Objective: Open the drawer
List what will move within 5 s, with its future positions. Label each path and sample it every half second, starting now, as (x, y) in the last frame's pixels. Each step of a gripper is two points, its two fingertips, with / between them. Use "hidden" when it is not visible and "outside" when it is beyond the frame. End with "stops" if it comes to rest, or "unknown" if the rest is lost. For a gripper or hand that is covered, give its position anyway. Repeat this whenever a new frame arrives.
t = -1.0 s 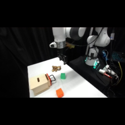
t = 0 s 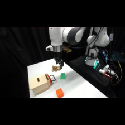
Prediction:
wooden drawer with red front: (45, 81) (45, 81) (45, 81) (45, 81) (45, 81) (45, 81) (45, 81) (47, 80) (50, 79) stops
gripper: (57, 64)/(61, 68) (54, 67)/(57, 72) (51, 71)/(54, 77) (51, 74)/(54, 80) (52, 77)/(55, 83) (52, 78)/(54, 84) (52, 79)/(54, 84) (54, 77)/(56, 82) (57, 76)/(60, 81) (58, 75)/(61, 80) (58, 71)/(61, 76)

